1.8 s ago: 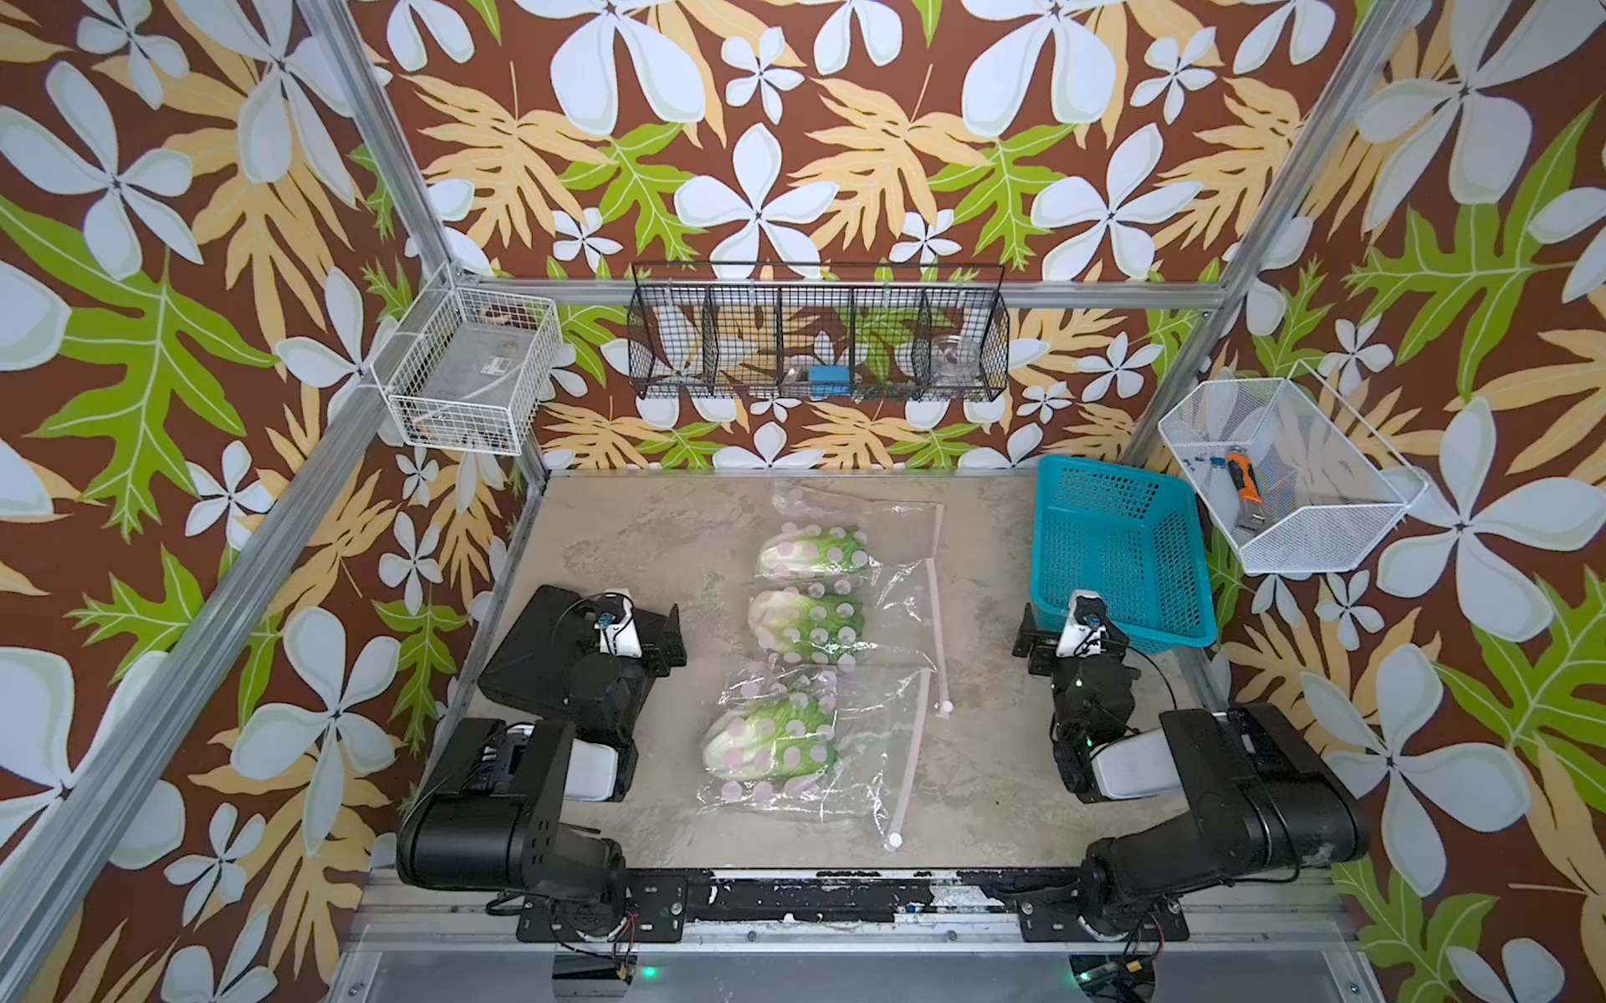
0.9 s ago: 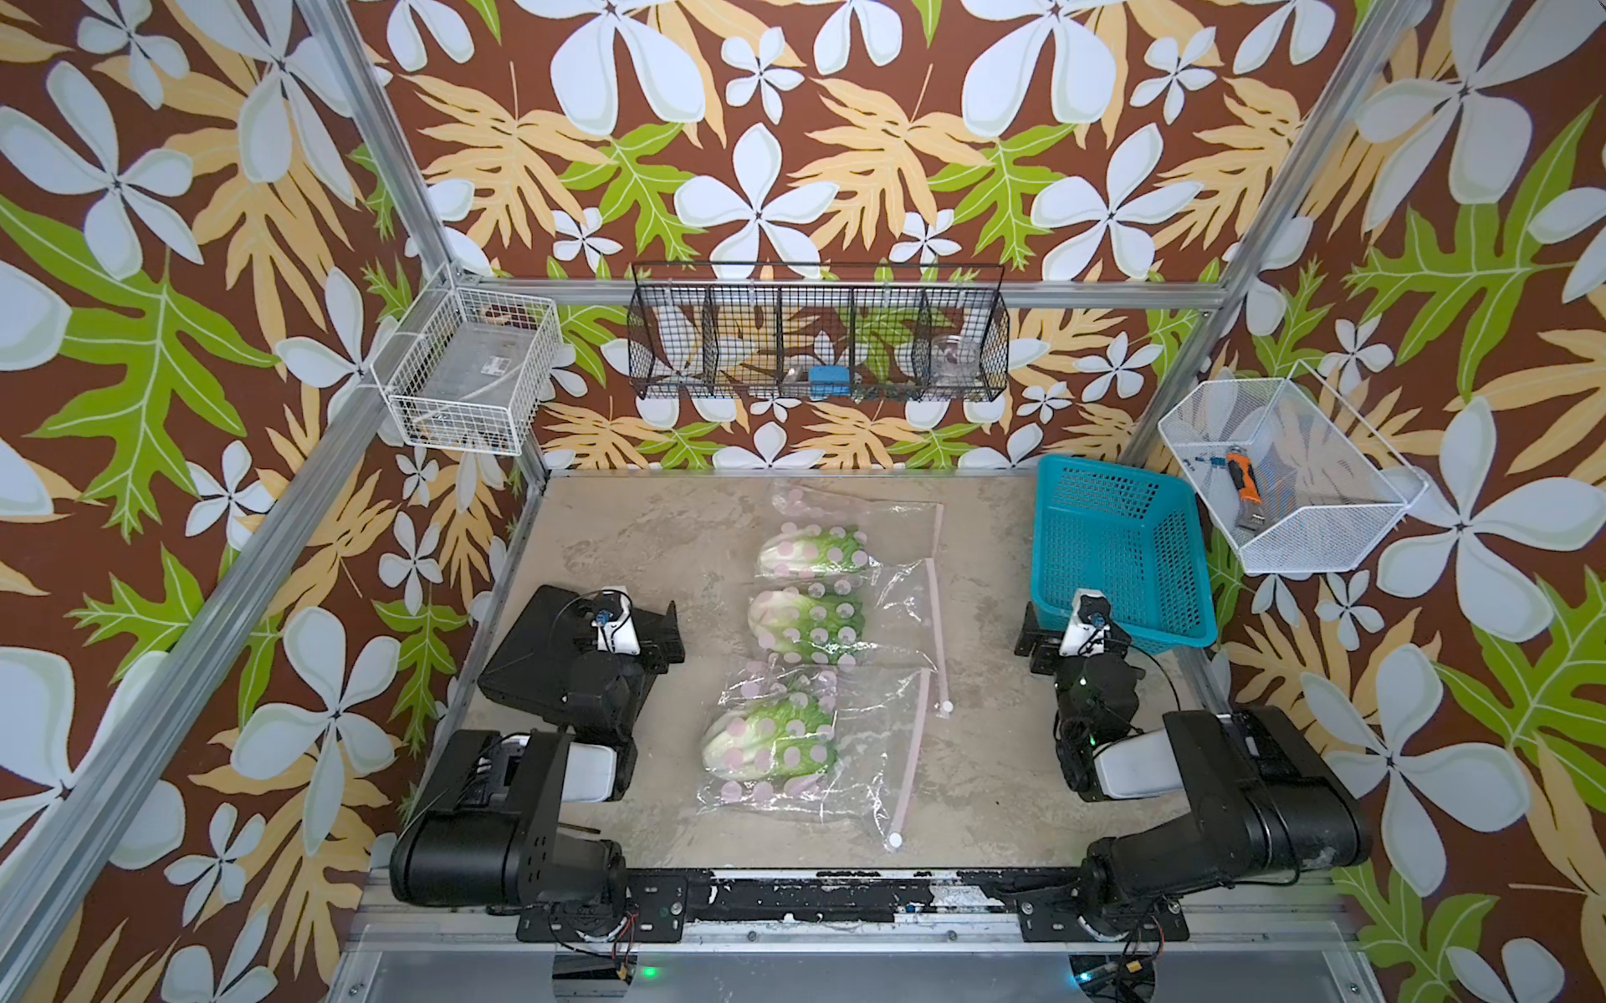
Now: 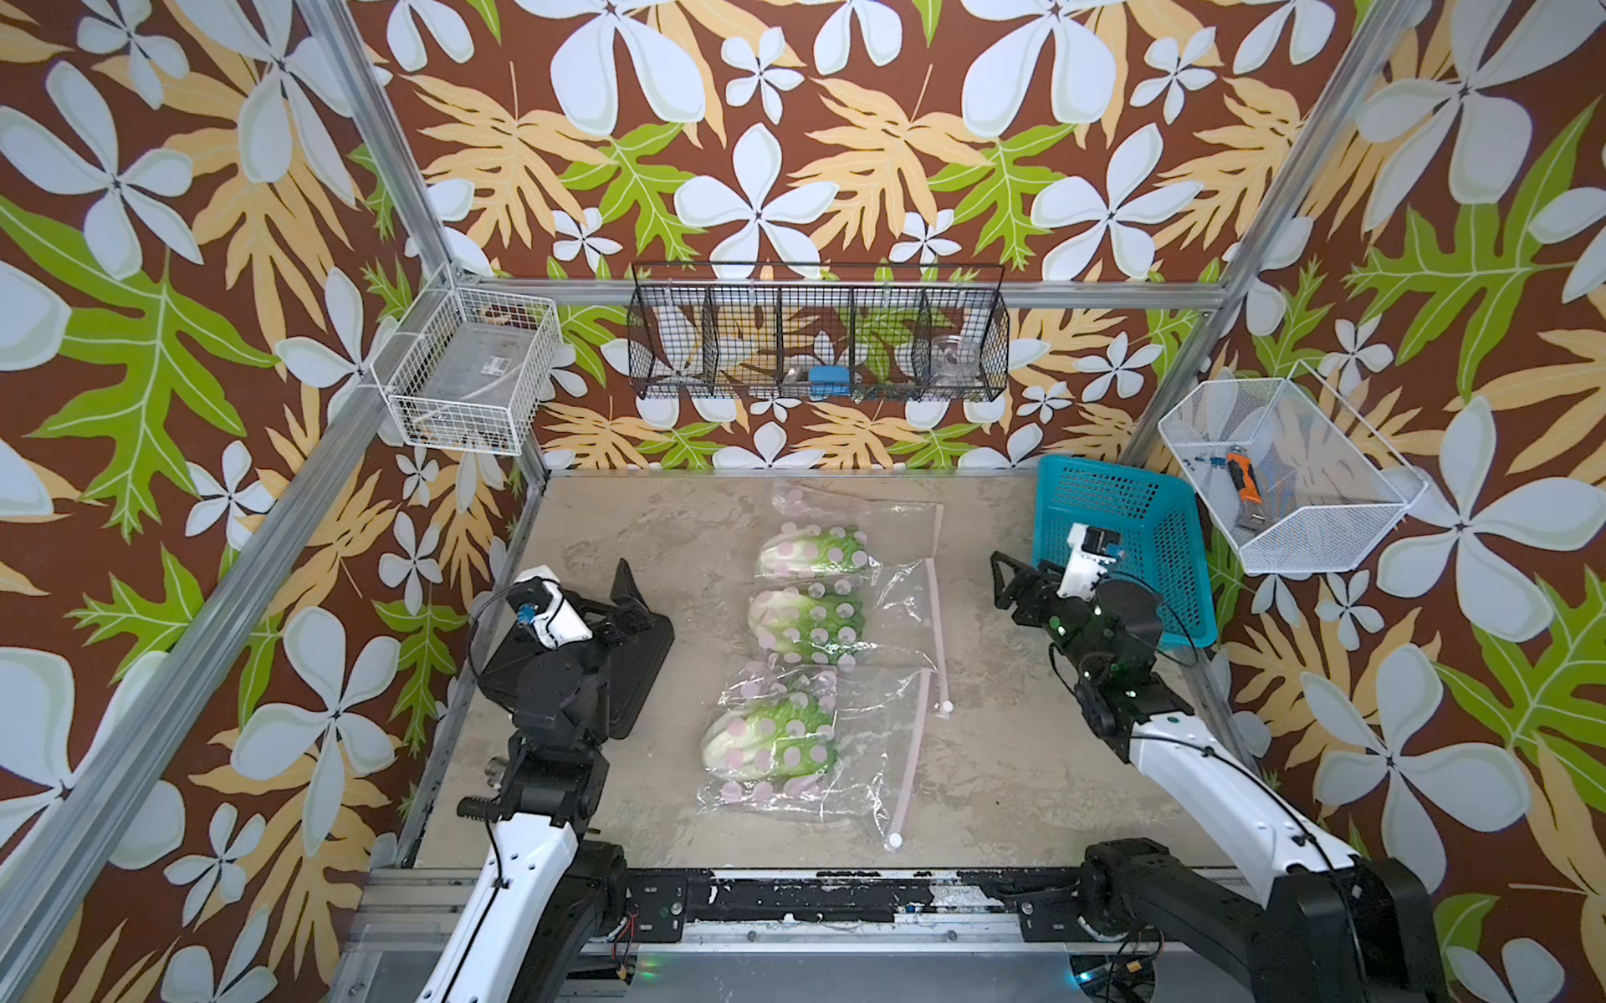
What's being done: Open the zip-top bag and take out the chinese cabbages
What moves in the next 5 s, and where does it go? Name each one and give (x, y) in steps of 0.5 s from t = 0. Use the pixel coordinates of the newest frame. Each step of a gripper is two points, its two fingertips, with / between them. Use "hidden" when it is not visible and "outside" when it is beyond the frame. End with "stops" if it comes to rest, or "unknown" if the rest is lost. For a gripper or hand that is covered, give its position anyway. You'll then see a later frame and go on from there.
teal plastic basket: (1119, 549) (1119, 552) (1119, 554) (1121, 554) (1114, 588) (1094, 622) stops
zip-top bag with cabbage: (813, 745) (813, 745) (813, 745) (813, 745) (813, 745) (813, 745) (813, 745) (813, 745) (818, 745) (808, 682) (788, 664)
zip-top bag with cabbage: (838, 629) (838, 629) (838, 629) (838, 629) (838, 629) (838, 629) (838, 629) (838, 629) (838, 629) (841, 597) (838, 592)
robot's left gripper: (552, 584)/(621, 563) (646, 572)/(705, 567) (739, 589)/(791, 599) (763, 624)/(811, 638) (753, 627)/(801, 639) (759, 673)/(808, 679) (764, 724)/(813, 724) (728, 777)/(773, 764) (759, 805)/(801, 798) (748, 721)/(767, 717) (692, 654)/(742, 650)
robot's right gripper: (996, 556)/(1039, 563) (1002, 518)/(1051, 532) (1008, 529)/(1050, 539) (1028, 574)/(1037, 575) (1024, 623)/(1033, 624) (987, 655)/(1023, 659) (921, 663)/(954, 642) (902, 668)/(940, 635) (896, 668)/(934, 634) (892, 673)/(927, 630) (876, 664)/(918, 603)

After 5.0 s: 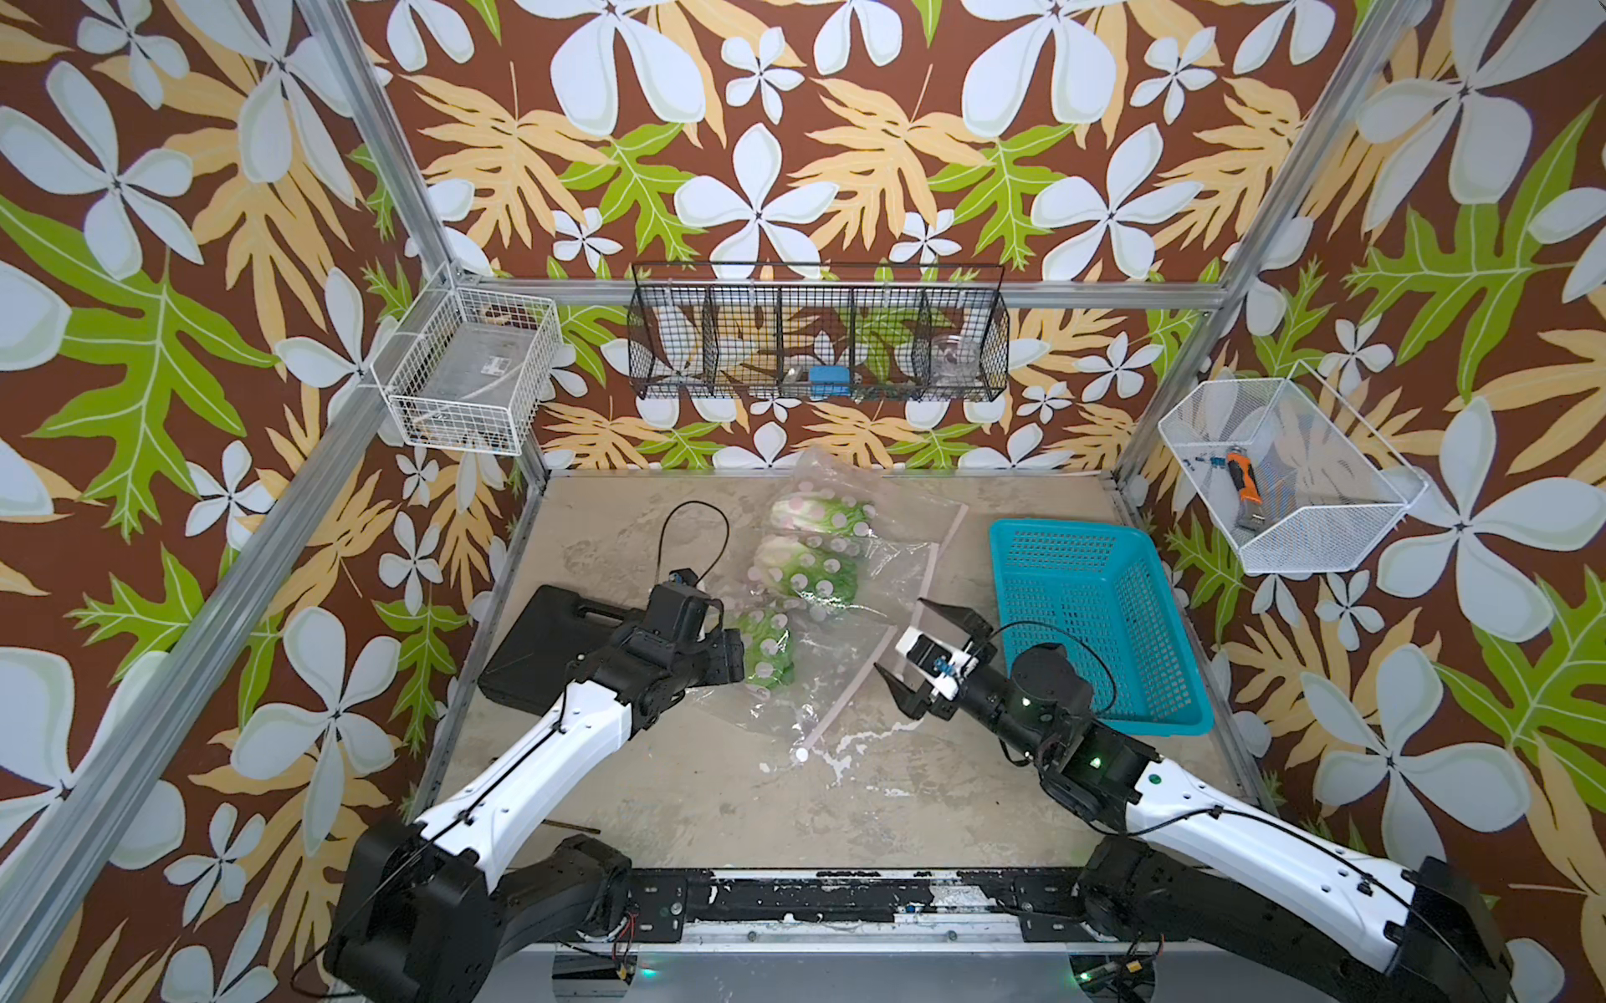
robot's left gripper: (692, 654)/(742, 650) (684, 625)/(746, 644) (712, 630)/(761, 686) (717, 647)/(757, 707) (723, 658)/(758, 721) (736, 667)/(765, 737) (753, 673)/(767, 724) (778, 693)/(787, 746) (775, 699)/(781, 726) stops
robot's right gripper: (876, 664)/(918, 603) (846, 733)/(861, 675) (839, 762)/(844, 699) (821, 746)/(827, 702) (818, 732)/(822, 706) (814, 720)/(814, 718) (814, 717)/(814, 715) (810, 707)/(810, 705) stops

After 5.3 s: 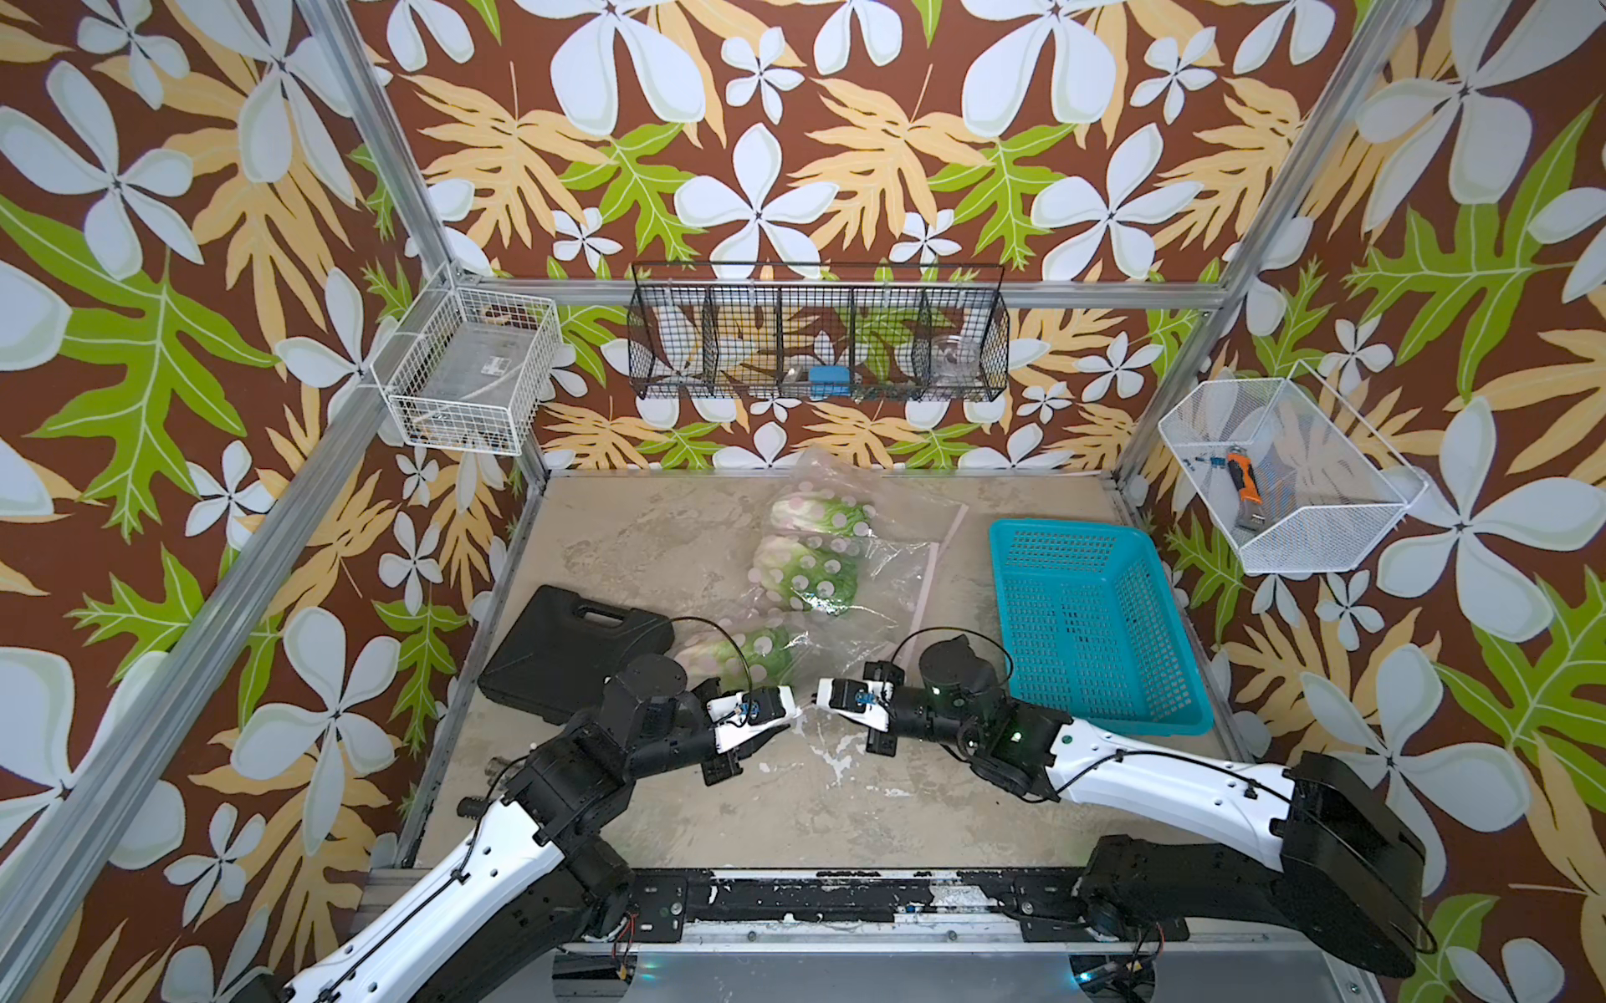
robot's right gripper: (813, 701)/(814, 699) (814, 701)/(814, 699) (820, 714)/(828, 669) (801, 726)/(805, 690) (794, 720)/(798, 690) (792, 718)/(794, 697) (791, 714)/(792, 704) (788, 715)/(789, 711) (791, 718)/(791, 713) (806, 720)/(806, 715) (810, 717)/(810, 713)

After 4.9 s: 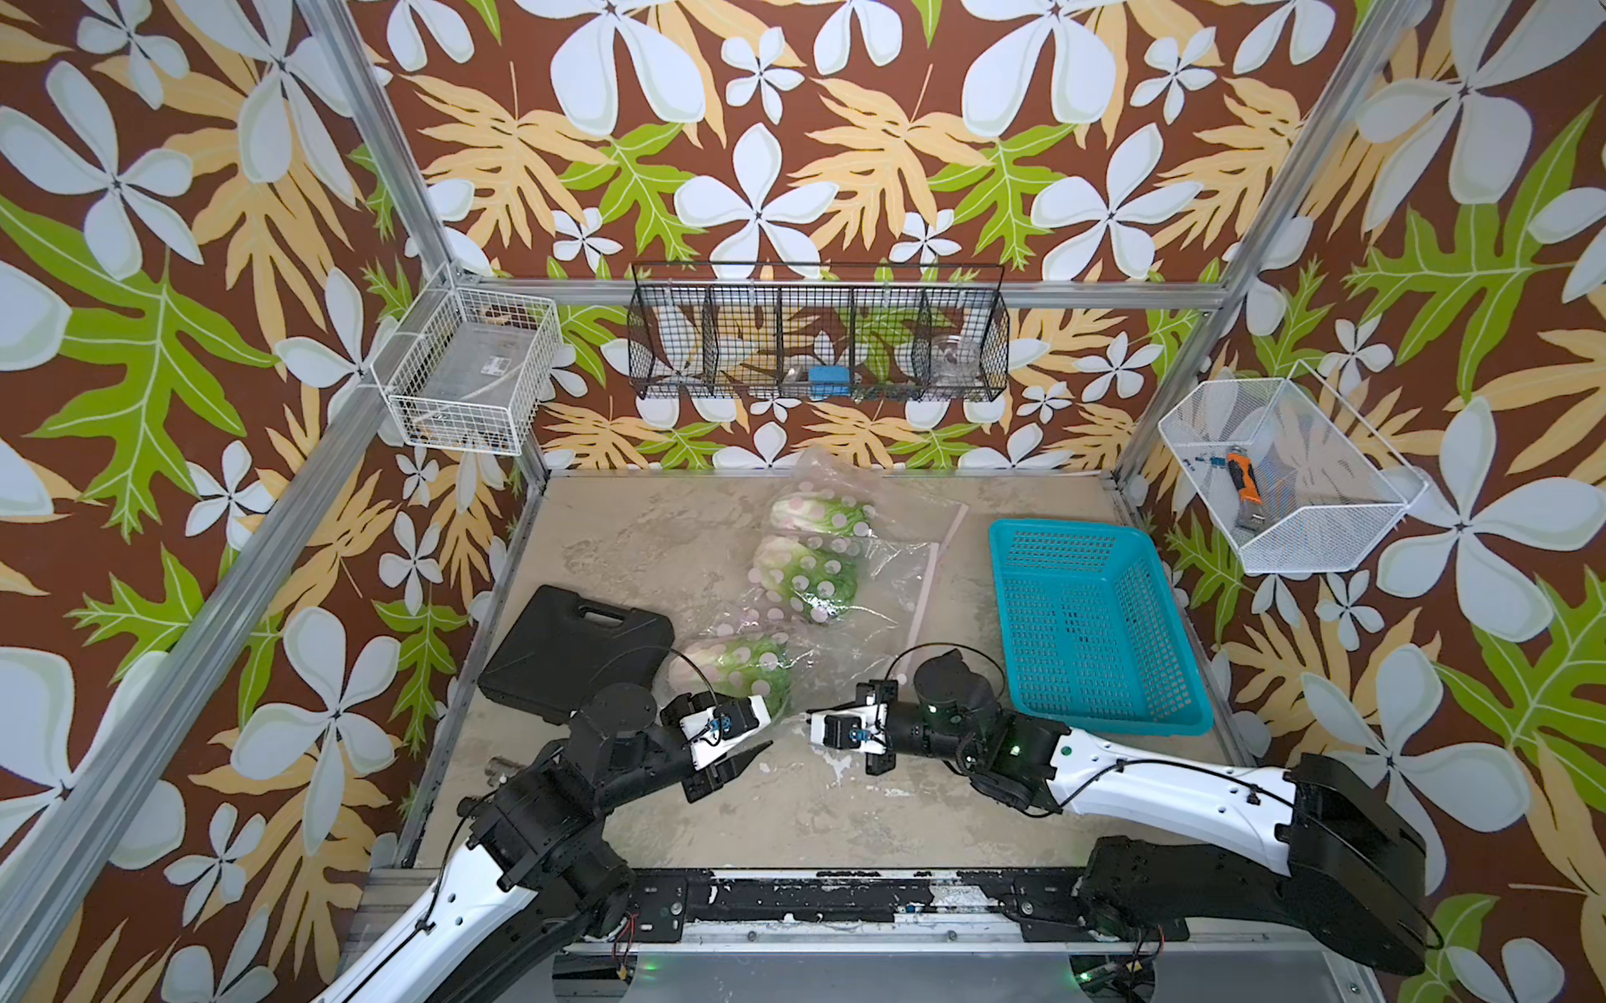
robot's left gripper: (756, 704)/(771, 743) (779, 701)/(789, 730) (786, 705)/(796, 732) (792, 711)/(793, 712) (762, 708)/(763, 710) (738, 705)/(739, 707) (735, 702)/(736, 704) (735, 702)/(736, 704) (738, 702)/(739, 704) (739, 652)/(781, 725) (762, 613)/(820, 652)
robot's right gripper: (809, 719)/(810, 714) (811, 717)/(811, 713) (811, 714)/(811, 709) (809, 716)/(809, 711) (802, 709)/(803, 705) (813, 699)/(813, 695) (833, 691)/(833, 687) (856, 678)/(856, 674) (864, 675)/(866, 665) (886, 657)/(906, 622) (927, 607)/(984, 576)

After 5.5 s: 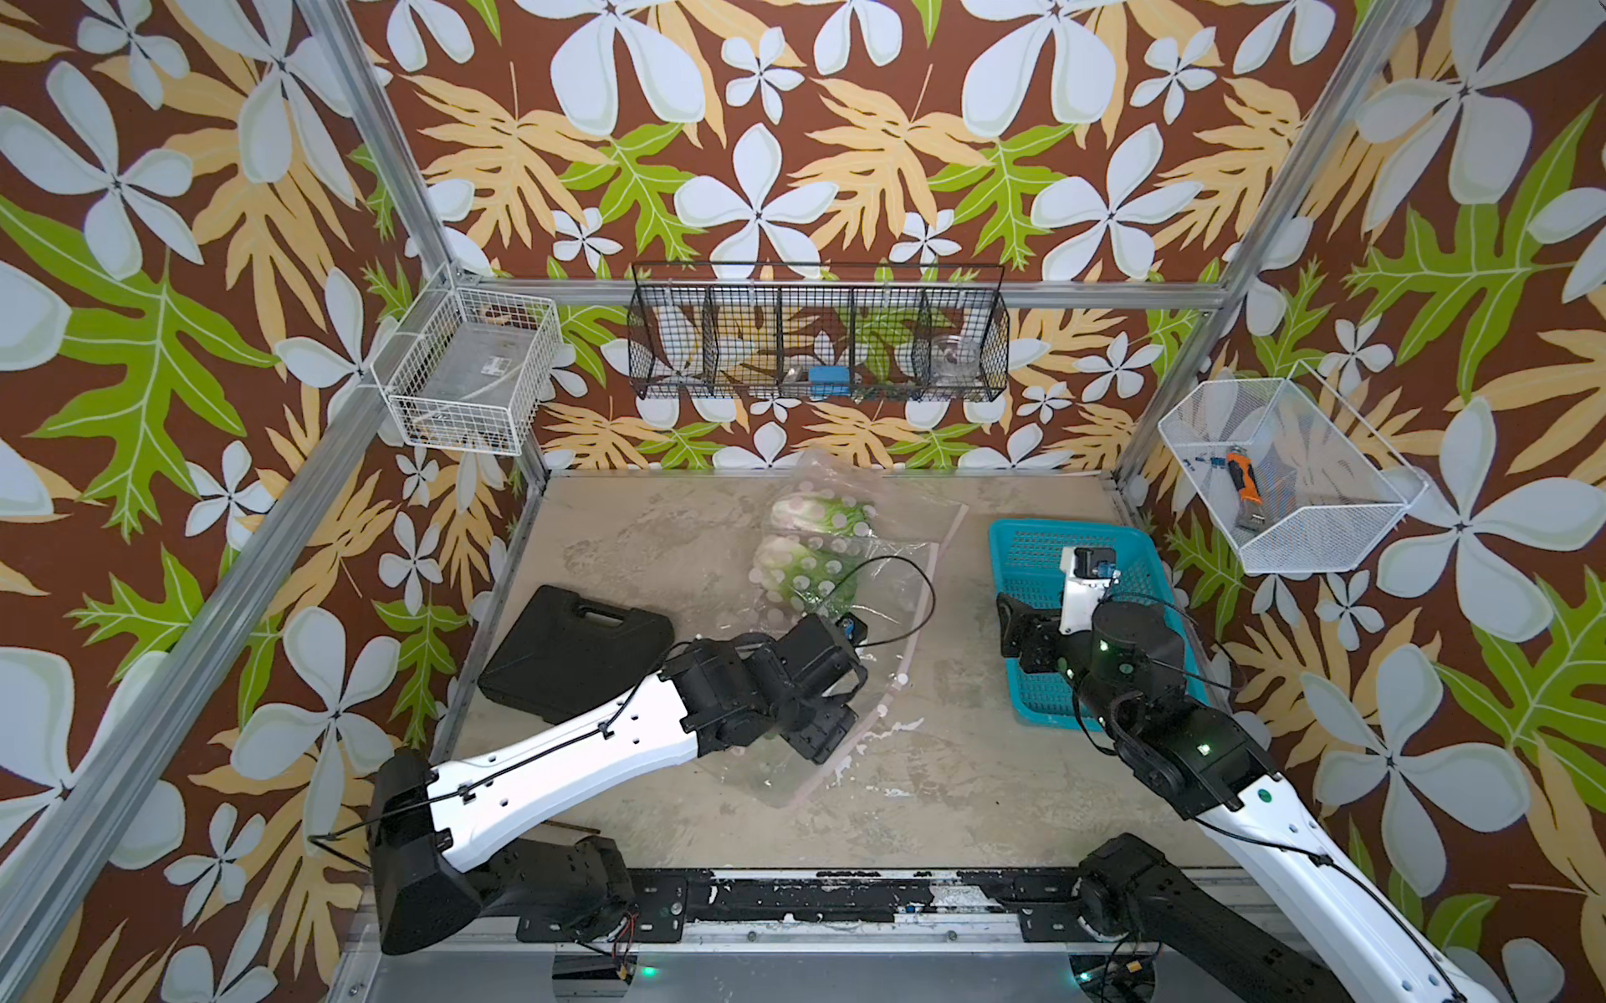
robot's left gripper: (799, 688)/(842, 726) (810, 719)/(842, 745) (823, 725)/(849, 746) (836, 729)/(865, 759) (821, 732)/(842, 755) (815, 730)/(817, 731) (811, 706)/(812, 707) (812, 689)/(814, 690) stops
robot's right gripper: (999, 597)/(1057, 596) (992, 637)/(1043, 639) (1008, 644)/(1059, 646) (1020, 642)/(1071, 644) (1075, 639)/(1119, 648) (1051, 640)/(1088, 644) (951, 648)/(963, 646) (867, 700)/(873, 698) (824, 697)/(829, 695) (803, 684)/(808, 684) (815, 687)/(828, 684)

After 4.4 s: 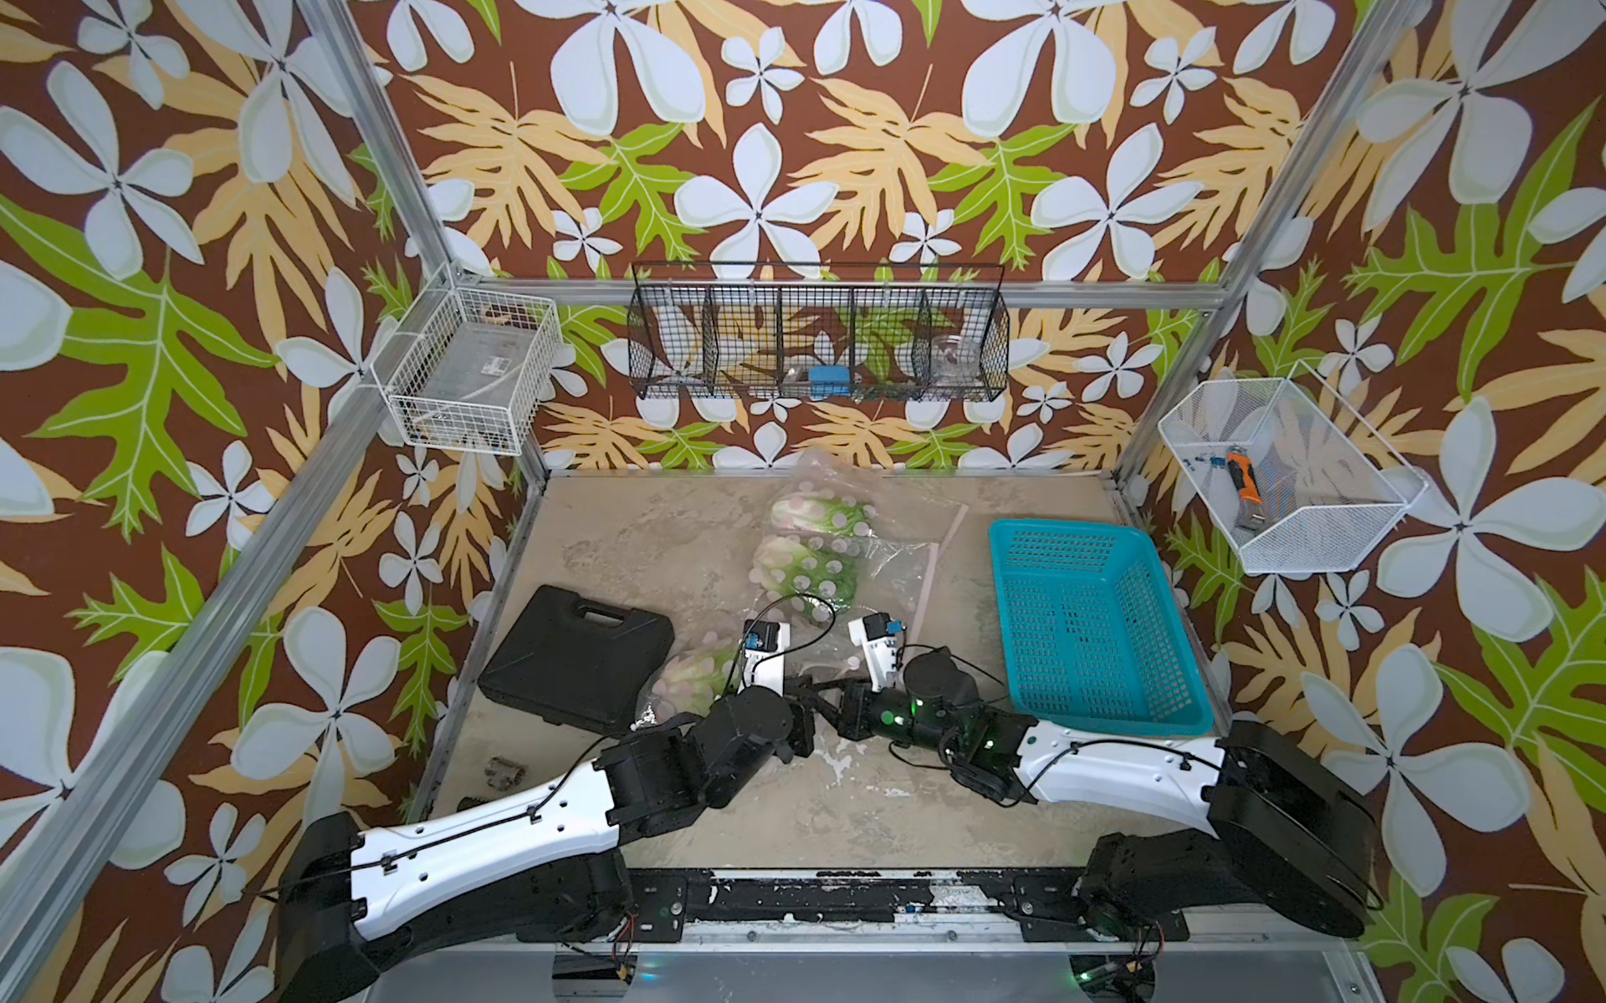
robot's left gripper: (808, 680)/(810, 680) (803, 684)/(805, 684) (806, 683)/(807, 683) (782, 672)/(812, 680) (668, 634)/(715, 626) (679, 662)/(709, 656) (683, 669)/(705, 665) (690, 666)/(708, 662) (692, 668)/(709, 664) (694, 668)/(709, 666) (677, 662)/(729, 652)
robot's right gripper: (803, 691)/(807, 690) (816, 684)/(827, 682) (796, 673)/(815, 665) (776, 677)/(793, 674) (761, 706)/(781, 692) (757, 710)/(777, 693) (761, 725)/(776, 709) (757, 732)/(773, 711) (753, 713)/(765, 703) (741, 699)/(752, 691) (741, 697)/(742, 696)

